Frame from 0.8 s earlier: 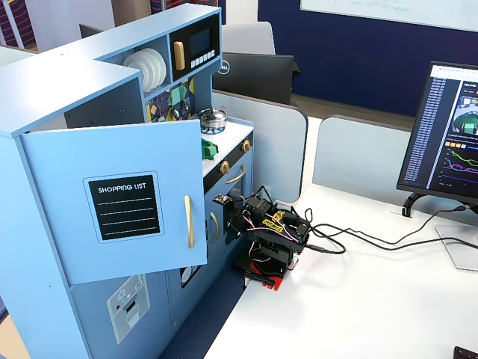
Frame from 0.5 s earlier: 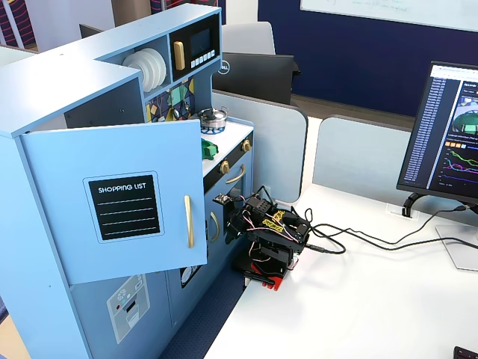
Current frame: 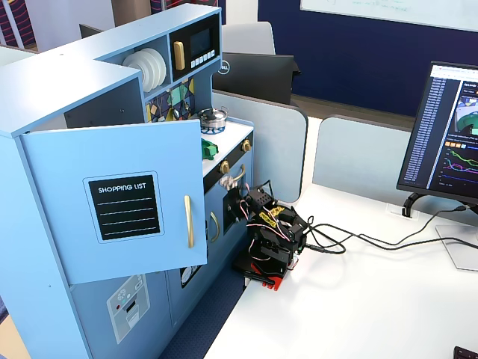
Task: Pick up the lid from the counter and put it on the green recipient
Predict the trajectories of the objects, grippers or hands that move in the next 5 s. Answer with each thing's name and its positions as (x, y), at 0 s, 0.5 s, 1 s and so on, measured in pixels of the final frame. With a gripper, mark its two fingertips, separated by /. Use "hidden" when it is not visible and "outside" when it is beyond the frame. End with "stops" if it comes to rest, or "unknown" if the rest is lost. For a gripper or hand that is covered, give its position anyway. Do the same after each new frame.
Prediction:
green toy pan: (191, 143) (191, 143) (191, 143) (191, 143) (191, 143) (190, 142) (183, 128) (175, 111) (159, 126) hidden hidden
black robot gripper: (235, 222)/(238, 220) (220, 171)/(223, 167) (213, 165)/(218, 160) (206, 159)/(213, 153) (199, 153)/(208, 146) (197, 150)/(203, 145) (192, 136)/(197, 131) (186, 120)/(190, 115) (174, 135)/(178, 129) (175, 141)/(179, 135) (176, 155)/(180, 148)

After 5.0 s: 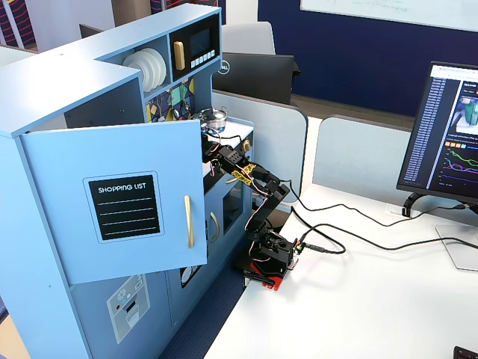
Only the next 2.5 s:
black robot gripper: (176, 155)/(180, 148) (175, 156)/(181, 143) (183, 152)/(188, 137) (191, 147)/(194, 132) (203, 178)/(205, 170) (216, 223)/(219, 220)

